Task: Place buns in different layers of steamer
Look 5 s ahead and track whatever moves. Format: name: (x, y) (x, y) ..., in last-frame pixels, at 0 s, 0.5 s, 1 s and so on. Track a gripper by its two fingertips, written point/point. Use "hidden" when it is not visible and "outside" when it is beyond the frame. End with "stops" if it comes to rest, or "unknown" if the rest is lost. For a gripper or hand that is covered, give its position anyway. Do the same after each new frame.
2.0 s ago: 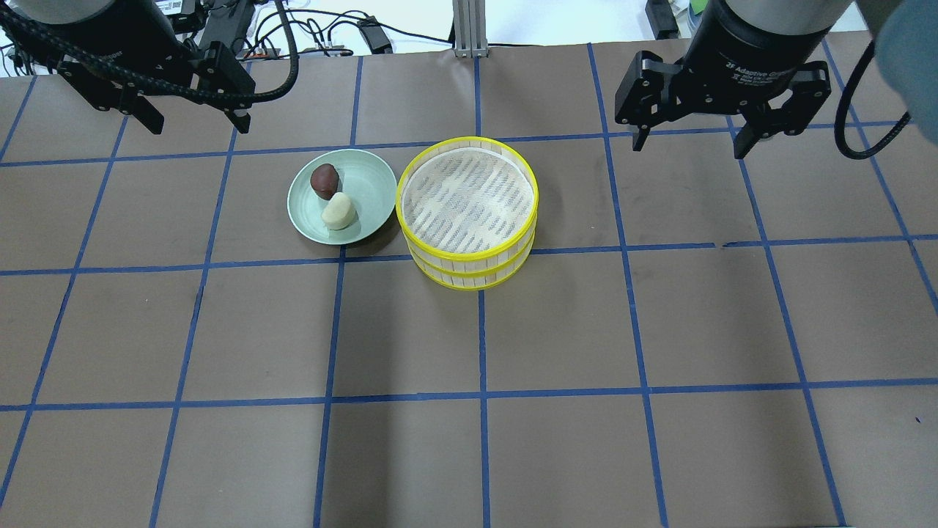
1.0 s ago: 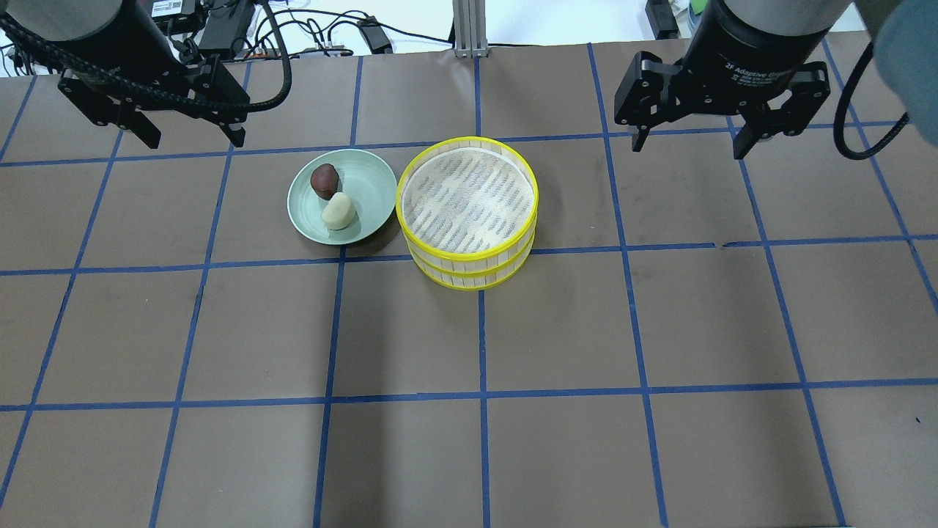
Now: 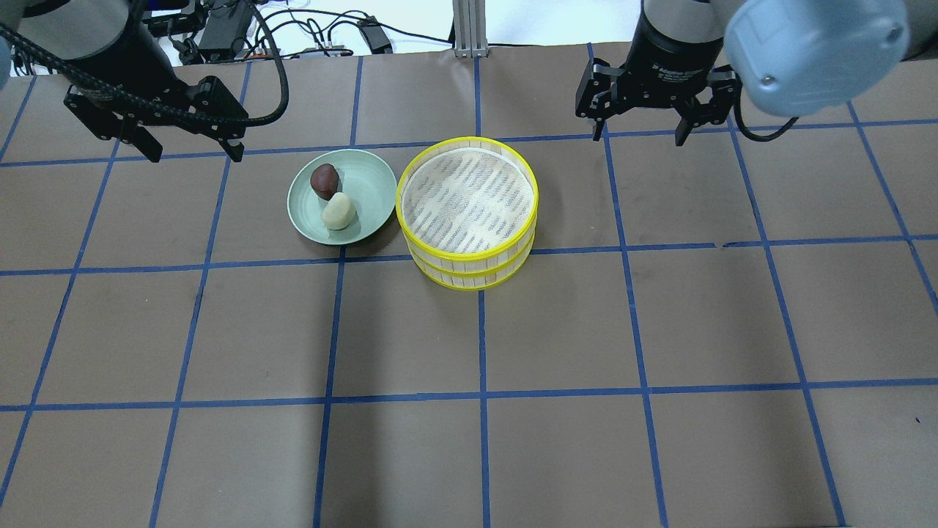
yellow-rimmed upper steamer tray: (467, 204) (467, 204) (467, 204) (468, 204) (469, 205) (473, 206) (515, 202) (581, 193) (633, 191) (647, 198) (648, 200)
white bun: (339, 211) (339, 211) (339, 211) (339, 211) (338, 211) (338, 210) (337, 207) (336, 201) (359, 188) (412, 181) (449, 198)
robot's left gripper: (165, 158)/(240, 157) (194, 180)/(258, 183) (231, 188)/(286, 194) (273, 185)/(317, 195) (305, 195)/(342, 203) (315, 206)/(350, 214) (322, 213)/(352, 220) (336, 216)/(342, 217) (351, 191)/(357, 192) (419, 179)/(423, 179) (448, 202)/(454, 203)
robot's right gripper: (601, 135)/(676, 140) (545, 158)/(610, 160) (526, 191)/(584, 194) (524, 207)/(567, 210) (533, 210)/(554, 211) (542, 209)/(548, 209) (563, 186)/(569, 186) (654, 169)/(661, 169) (739, 178)/(746, 178) (750, 183)/(758, 183) (751, 184)/(759, 184)

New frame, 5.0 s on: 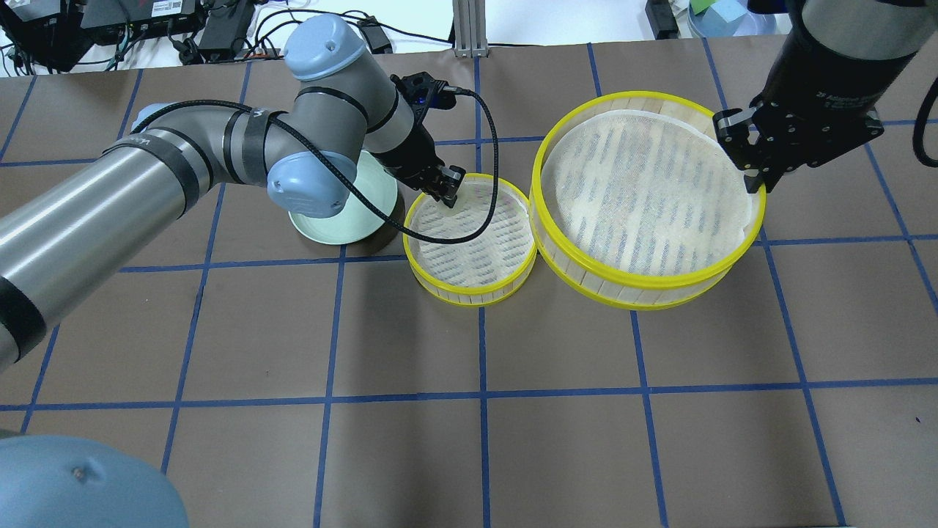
yellow-rimmed upper steamer tray: (648, 199) (648, 201) (648, 201) (646, 202) (632, 196) (541, 196) (477, 200) (470, 211) (467, 217) stops
white bun: (448, 197) (449, 216) (435, 255) (434, 255) (434, 255) (434, 255) (434, 255) hidden hidden hidden hidden
brown bun: hidden hidden hidden (324, 180) (324, 180) (324, 180) (324, 180) (324, 180) (325, 181) (312, 169) (299, 157)
robot's left gripper: (447, 201)/(453, 202) (430, 199)/(468, 208) (404, 195)/(450, 209) (360, 179)/(407, 193) (311, 161)/(361, 167) (298, 164)/(346, 164) (302, 182)/(349, 181) (303, 182)/(349, 183) (316, 188)/(343, 188) (317, 175)/(326, 175) (296, 157)/(303, 158)
robot's right gripper: (751, 184)/(759, 184) (750, 184)/(758, 184) (750, 184)/(758, 184) (751, 185)/(759, 185) (726, 178)/(733, 177) (610, 177)/(616, 176) (550, 193)/(555, 193) (540, 204)/(545, 204) stops

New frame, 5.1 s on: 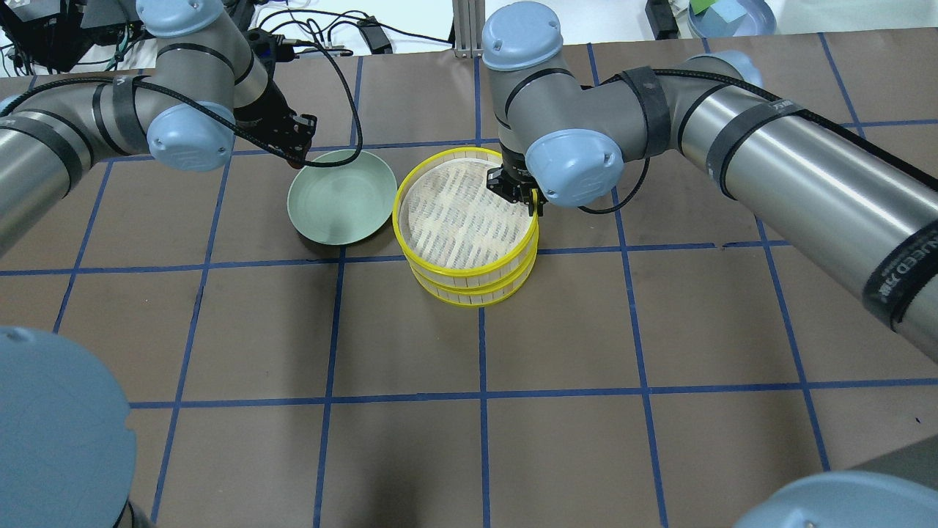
brown bun: (296, 154) (287, 151) (283, 150) (301, 152) (346, 160) (398, 169) (449, 180) (483, 228) stops
robot's left gripper: (295, 154)/(300, 154) (286, 151)/(291, 151) (283, 151)/(289, 151) (291, 152)/(297, 152) (353, 161)/(360, 160) (430, 173)/(436, 172) (444, 184)/(468, 180) (427, 183)/(487, 174) (382, 177)/(443, 169) (269, 158)/(337, 155) (198, 167)/(276, 168)
robot's right gripper: (536, 209)/(541, 209) (538, 215)/(544, 215) (538, 218)/(544, 218) (524, 195)/(566, 193) (554, 147)/(631, 150) (608, 150)/(699, 156) (624, 159)/(715, 149) (640, 147)/(730, 138) (641, 147)/(731, 137) (647, 113)/(734, 106) (643, 103)/(730, 98)

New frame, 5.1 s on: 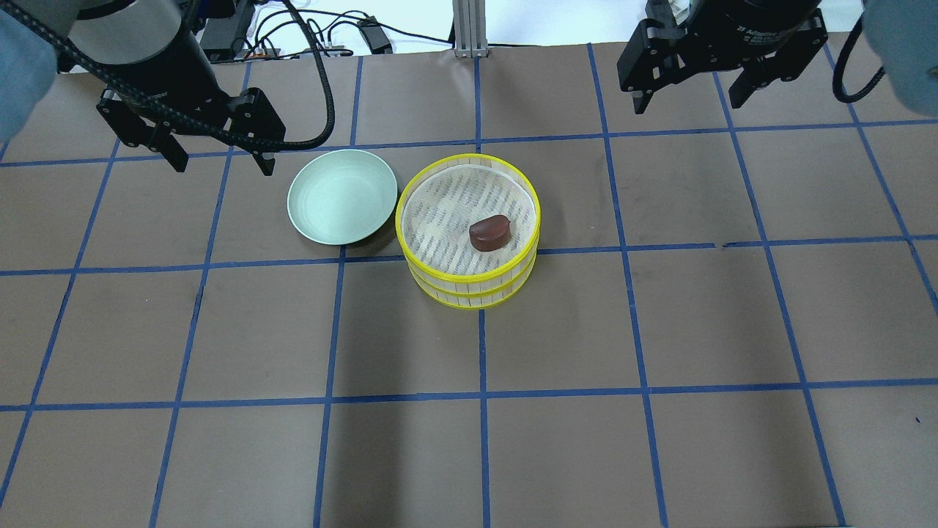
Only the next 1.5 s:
robot's left gripper: (191, 168)/(271, 170) (192, 176)/(272, 176) (180, 176)/(260, 174) (165, 176)/(245, 171)

